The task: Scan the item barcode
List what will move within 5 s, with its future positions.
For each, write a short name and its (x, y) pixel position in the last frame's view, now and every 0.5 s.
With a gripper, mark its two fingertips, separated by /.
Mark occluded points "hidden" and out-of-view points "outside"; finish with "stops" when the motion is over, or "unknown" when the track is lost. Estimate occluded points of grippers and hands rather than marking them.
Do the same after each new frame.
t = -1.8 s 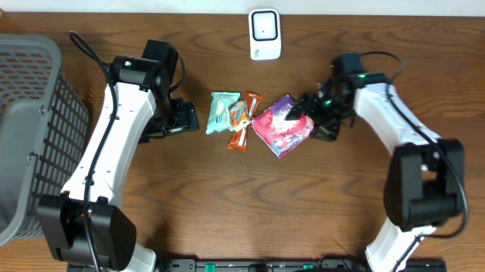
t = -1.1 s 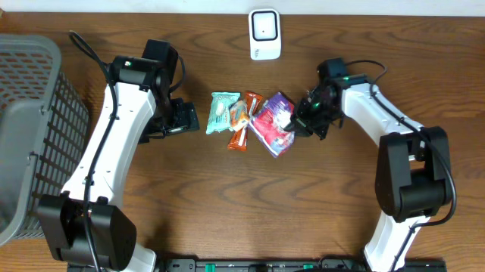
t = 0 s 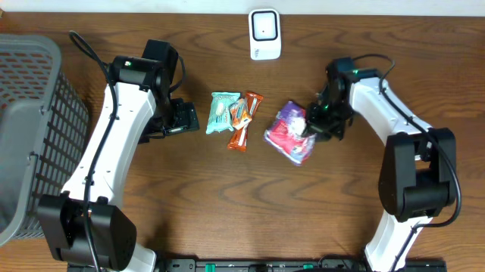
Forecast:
pink and purple pack: (292, 133) (297, 135) (301, 136) (302, 137) (284, 115) (292, 121) (313, 129) (330, 134) (331, 133) (331, 132) (292, 120)
right gripper: (302, 134)/(309, 138) (288, 124)/(310, 127) (275, 126)/(305, 130) (275, 138)/(297, 136) (270, 113)/(280, 114) (294, 114)/(299, 117) (316, 117)/(330, 124) (330, 122)/(353, 129) (316, 138)/(335, 127) (302, 155)/(317, 125) (283, 126)/(290, 122)

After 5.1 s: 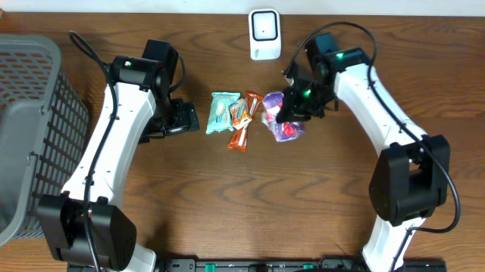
pink and purple pack: (283, 116) (282, 128) (311, 129) (305, 130) (292, 113) (280, 84) (273, 56) (267, 28) (318, 45) (383, 73) (440, 97)
right gripper: (277, 119)/(283, 121) (283, 129)/(289, 133) (324, 113)/(352, 131) (313, 126)/(329, 138) (299, 117)/(307, 125) (289, 90)/(294, 97) (281, 63)/(286, 71) (273, 36)/(278, 45) (319, 39)/(328, 54) (378, 49)/(392, 72) (417, 54)/(438, 82)

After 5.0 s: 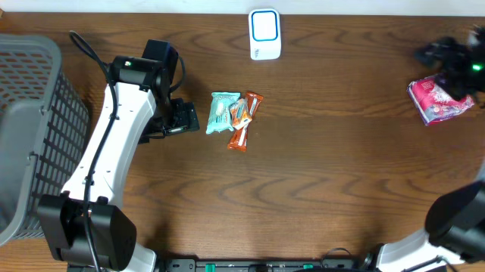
long red-orange snack bar: (245, 122) (244, 122) (244, 122) (244, 122) (244, 122) (244, 122) (274, 138) (274, 138) (274, 138) (274, 138) (279, 137)
teal packet: (223, 113) (219, 111) (215, 110) stops
small orange packet: (239, 115) (234, 117) (229, 119) (227, 121) stops
right gripper: (417, 54)/(438, 82) (337, 81)/(353, 99) (258, 108)/(268, 116) (232, 115)/(241, 119) (241, 110)/(254, 114) (239, 123)/(258, 125) (269, 133)/(282, 134) (263, 131)/(283, 134) (261, 134)/(282, 137) (265, 143)/(279, 145) (272, 139)/(282, 142)

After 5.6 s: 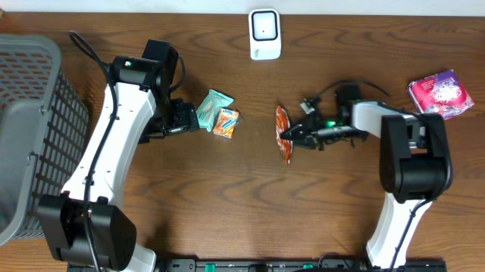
long red-orange snack bar: (283, 135) (280, 137) (277, 138) (278, 139) (293, 139) (273, 123) (267, 121) stops
right gripper: (280, 135)/(286, 139) (284, 121)/(301, 124) (273, 128)/(293, 122) (256, 155)/(268, 131) (272, 154)/(284, 126) (269, 125)/(276, 121) (289, 134)/(293, 136) (289, 120)/(307, 130) (269, 113)/(292, 129) (257, 119)/(272, 134) (261, 125)/(268, 130)

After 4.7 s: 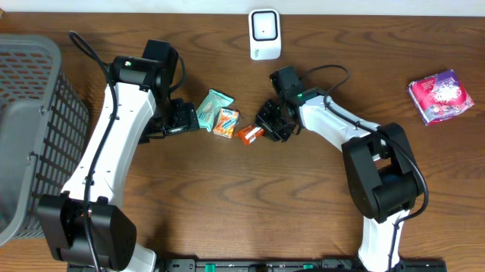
long red-orange snack bar: (266, 122) (279, 127) (306, 141) (308, 143) (313, 142) (305, 139) (280, 132) (273, 123) stops
right gripper: (257, 122)/(268, 134) (270, 129)/(283, 133) (292, 140)/(322, 139) (289, 136)/(317, 132) (293, 140)/(311, 130) (291, 136)/(300, 127) (278, 121)/(283, 123) (308, 134)/(311, 137) (286, 124)/(298, 127) (266, 118)/(287, 120) (258, 125)/(280, 127)

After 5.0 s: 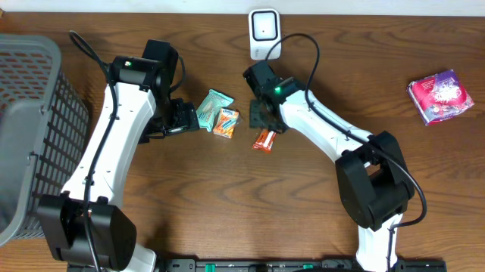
long red-orange snack bar: (273, 123) (284, 129) (287, 130) (287, 130) (287, 130) (290, 130) (289, 131) (283, 133) (283, 133) (281, 135) (277, 139)
right gripper: (258, 125)/(280, 127) (274, 138)/(293, 137) (270, 124)/(288, 119) (267, 131)/(278, 113) (267, 140)/(278, 117) (271, 142)/(282, 119) (271, 134)/(279, 120) (269, 118)/(283, 118) (273, 122)/(297, 122) (270, 130)/(285, 130) (274, 135)/(281, 137)

